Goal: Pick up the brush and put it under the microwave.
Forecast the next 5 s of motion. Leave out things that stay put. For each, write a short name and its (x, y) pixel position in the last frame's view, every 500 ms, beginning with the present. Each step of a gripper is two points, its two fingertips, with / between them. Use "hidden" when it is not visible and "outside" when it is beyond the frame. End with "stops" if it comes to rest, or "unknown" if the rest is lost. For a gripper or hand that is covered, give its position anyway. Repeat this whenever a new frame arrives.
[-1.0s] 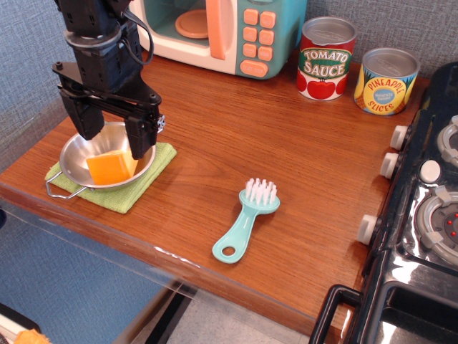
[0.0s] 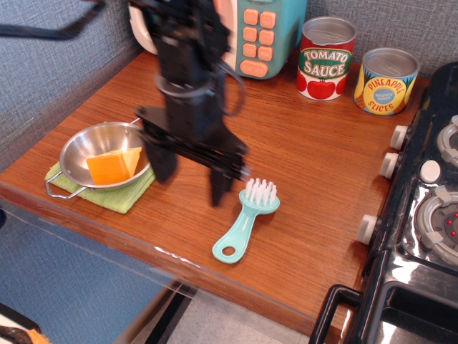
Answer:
teal brush with white bristles: (247, 219) (248, 218) (250, 217) (251, 211) (232, 188) (196, 110) (144, 70) (134, 79) (137, 82) stops
black robot gripper: (162, 182)/(216, 205) (194, 215)/(249, 233) (215, 226)/(268, 238) (234, 223)/(260, 232) (218, 199)/(240, 206) (180, 119)/(199, 125) (130, 75)/(147, 81) (120, 83)/(139, 90) (119, 84)/(152, 92) (101, 49)/(140, 58) (107, 70)/(151, 80)

